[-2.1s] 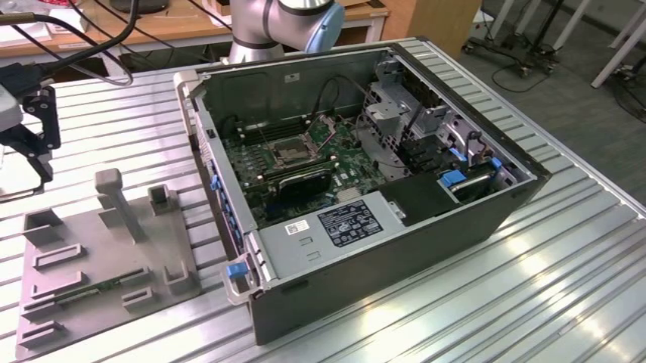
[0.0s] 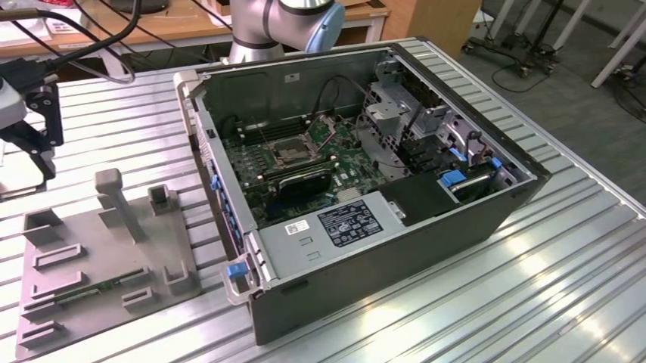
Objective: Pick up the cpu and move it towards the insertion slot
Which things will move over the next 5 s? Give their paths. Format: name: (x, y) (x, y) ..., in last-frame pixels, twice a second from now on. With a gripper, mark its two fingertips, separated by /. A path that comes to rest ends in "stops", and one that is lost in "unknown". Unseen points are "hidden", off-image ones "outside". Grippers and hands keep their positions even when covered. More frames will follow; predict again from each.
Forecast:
silver square CPU chip: (15, 179) (12, 176) (10, 173) (10, 172) (12, 172) (15, 171) (19, 171) (24, 170) (28, 169) (32, 168) (36, 167)
gripper: (51, 171)/outside (48, 168)/outside (46, 165)/outside (45, 164)/outside (46, 164)/outside (50, 163)/outside (54, 162)/(2, 174) (57, 162)/(5, 173) (61, 161)/(10, 172) (66, 160)/(16, 171) (70, 159)/(20, 170)

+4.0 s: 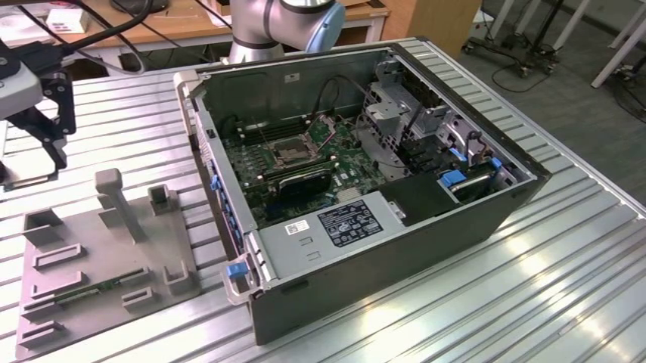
silver square CPU chip: (28, 169) (32, 168) (36, 167) (40, 166) (43, 165) (43, 164) (42, 164) (42, 163) (44, 162) (48, 161) (52, 161)
gripper: (61, 161)/(10, 172) (66, 160)/(16, 171) (70, 159)/(20, 170) (74, 158)/(24, 169) (75, 158)/(25, 169) (75, 158)/(25, 169) (74, 156)/(24, 167) (74, 155)/(23, 166) (74, 155)/(23, 166) (78, 154)/(28, 165) (82, 153)/(33, 164)

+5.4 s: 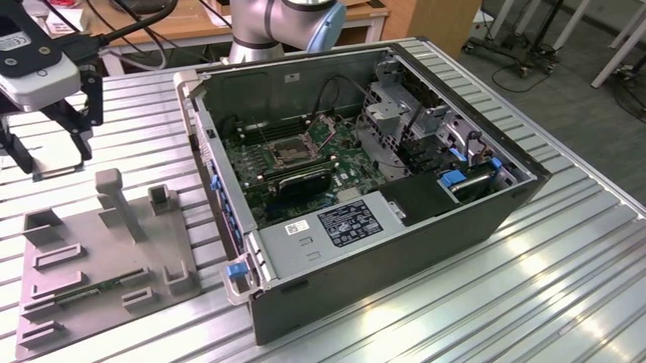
silver square CPU chip: (55, 160) (61, 159) (67, 158) (72, 157) (78, 155) (77, 155) (75, 152) (75, 151) (76, 151) (82, 149) (93, 146)
gripper: (87, 152)/(37, 163) (93, 151)/(45, 162) (100, 150)/(52, 160) (105, 149)/(58, 159) (105, 149)/(58, 159) (105, 148)/(58, 158) (104, 145)/(56, 155) (103, 144)/(55, 154) (104, 144)/(55, 154) (110, 142)/(62, 152) (119, 140)/(73, 150)

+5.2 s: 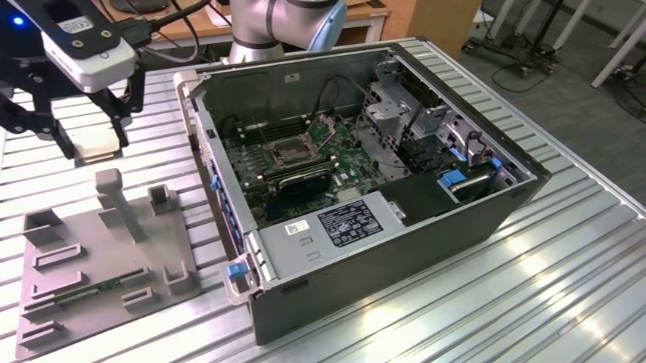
silver square CPU chip: (97, 145) (108, 143) (119, 141) (129, 139) (137, 138) (141, 137) (145, 136) (149, 135) (153, 134) (157, 133) (161, 132)
gripper: (123, 140)/(77, 149) (134, 137)/(89, 147) (145, 135)/(101, 145) (155, 133)/(112, 142) (159, 132)/(116, 142) (159, 132)/(116, 141) (161, 132)/(118, 141) (168, 130)/(126, 139) (176, 129)/(135, 137) (182, 128)/(141, 136) (182, 127)/(141, 136)

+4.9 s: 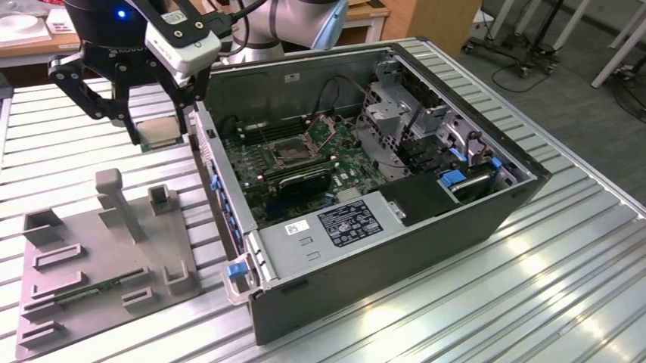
silver square CPU chip: (160, 132) (162, 132) (164, 131) (165, 131) (165, 131) (169, 130) (175, 129) (184, 127) (192, 126) (197, 124) (199, 124)
gripper: (182, 127)/(141, 136) (184, 127)/(143, 136) (186, 127)/(145, 135) (186, 127)/(146, 135) (186, 127)/(146, 135) (189, 126)/(149, 135) (196, 125)/(157, 133) (205, 123)/(166, 131) (213, 121)/(175, 129) (218, 120)/(180, 128) (219, 120)/(181, 128)

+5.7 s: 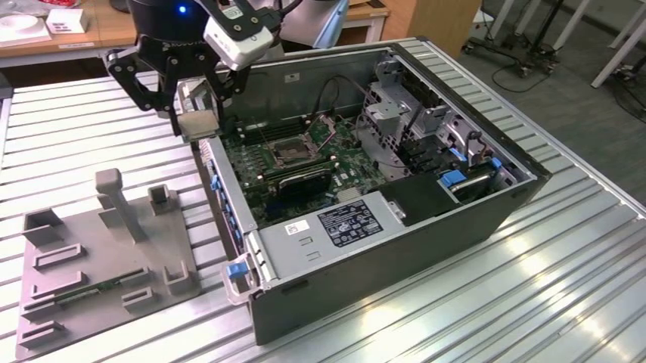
silver square CPU chip: (199, 124) (205, 123) (211, 122) (217, 120) (221, 120) (224, 119) (227, 119) (230, 118) (234, 117) (239, 116) (243, 115)
gripper: (219, 120)/(181, 128) (223, 119)/(186, 127) (230, 118)/(193, 126) (236, 117)/(200, 124) (241, 116)/(206, 123) (245, 115)/(210, 122) (248, 114)/(213, 122) (249, 114)/(214, 122) (249, 114)/(214, 122) (253, 113)/(218, 121) (259, 112)/(225, 119)

